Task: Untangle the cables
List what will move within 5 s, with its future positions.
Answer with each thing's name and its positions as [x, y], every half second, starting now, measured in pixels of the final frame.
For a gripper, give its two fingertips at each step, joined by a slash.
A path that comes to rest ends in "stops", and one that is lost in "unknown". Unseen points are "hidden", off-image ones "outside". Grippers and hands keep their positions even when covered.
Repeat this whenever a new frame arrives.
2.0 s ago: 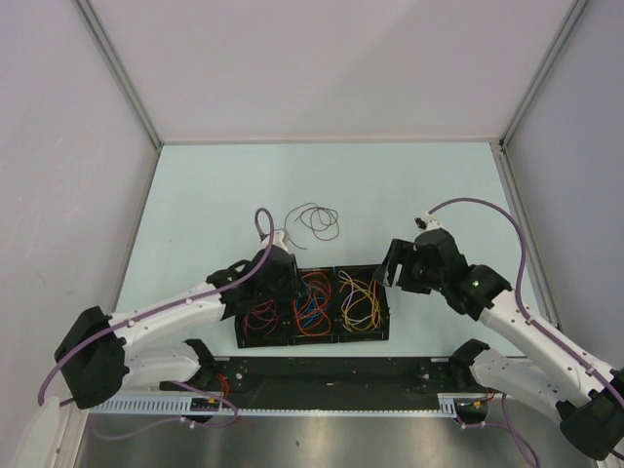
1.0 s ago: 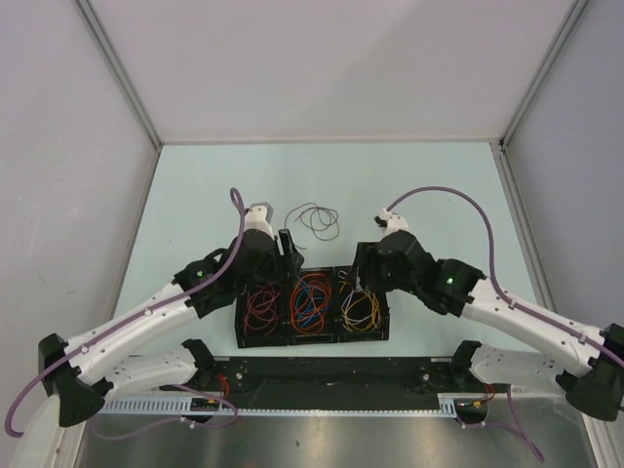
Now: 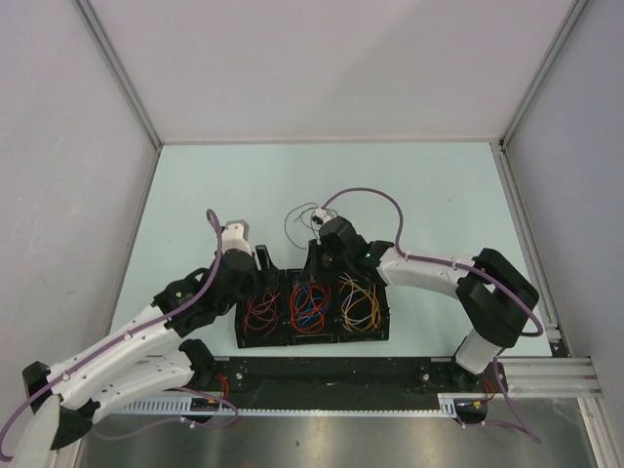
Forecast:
thin dark brown cable: [315, 221] [315, 221] [315, 221] [315, 221] [315, 219] [315, 213] [296, 95] [304, 184] [270, 193] [265, 215] [254, 250]
robot's left gripper: [253, 272]/[277, 270] [255, 269]/[282, 267] [261, 228]/[287, 226] [301, 211]/[319, 210] [315, 219]/[327, 218] [323, 197]/[323, 197] [289, 84]/[289, 84] [293, 152]/[293, 152] [264, 151]/[264, 151] [231, 156]/[231, 156] [220, 199]/[220, 199]
robot's right gripper: [300, 280]/[300, 280] [300, 275]/[305, 274] [343, 242]/[359, 242] [359, 256]/[375, 256] [361, 255]/[377, 255] [362, 254]/[378, 254] [362, 254]/[377, 254] [362, 257]/[378, 257] [359, 260]/[374, 260] [355, 264]/[371, 263] [354, 270]/[369, 269]

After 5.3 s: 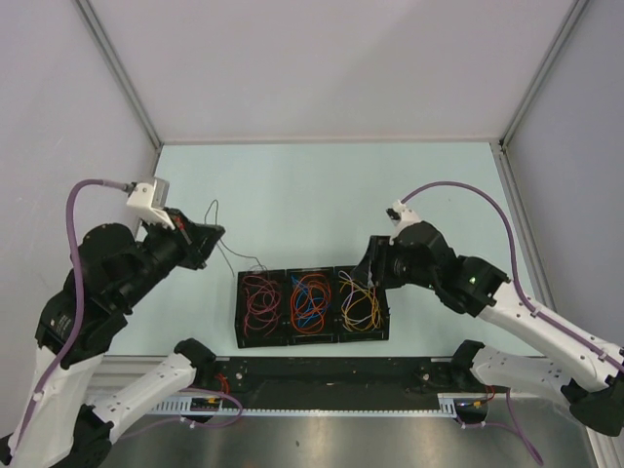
thin dark brown cable: [249, 268] [254, 283] [258, 292] [261, 299] [261, 301] [262, 304] [263, 307] [263, 308] [261, 307] stops
robot's left gripper: [224, 227]/[224, 227] [238, 253]/[238, 253] [251, 272]/[251, 272] [255, 291]/[255, 291] [229, 296]/[229, 296] [236, 295]/[236, 295] [256, 302]/[256, 302] [255, 309]/[255, 309] [244, 300]/[244, 300] [246, 300]/[246, 300] [253, 292]/[257, 292]
robot's right gripper: [352, 274]/[368, 273] [353, 276]/[369, 275] [355, 278]/[370, 277] [354, 282]/[369, 281] [333, 292]/[349, 290] [322, 293]/[338, 290] stops

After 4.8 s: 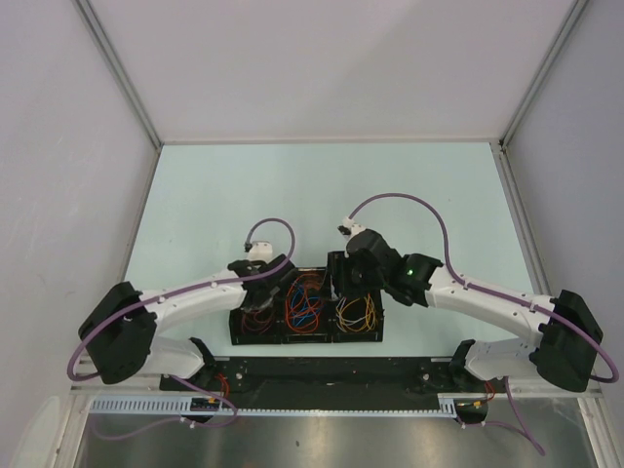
robot's left gripper: [250, 300]/[251, 300] [247, 289]/[258, 288] [227, 283]/[260, 281] [213, 264]/[251, 264] [206, 258]/[244, 260] [209, 259]/[247, 261] [209, 258]/[246, 261] [208, 258]/[245, 261] [206, 258]/[244, 260] [196, 249]/[233, 244] [178, 240]/[212, 231]
robot's right gripper: [319, 294]/[334, 292] [319, 295]/[334, 293] [319, 295]/[334, 292] [326, 290]/[346, 287] [371, 238]/[405, 241] [418, 219]/[454, 221] [446, 228]/[479, 236] [432, 232]/[463, 235] [427, 229]/[457, 229] stops

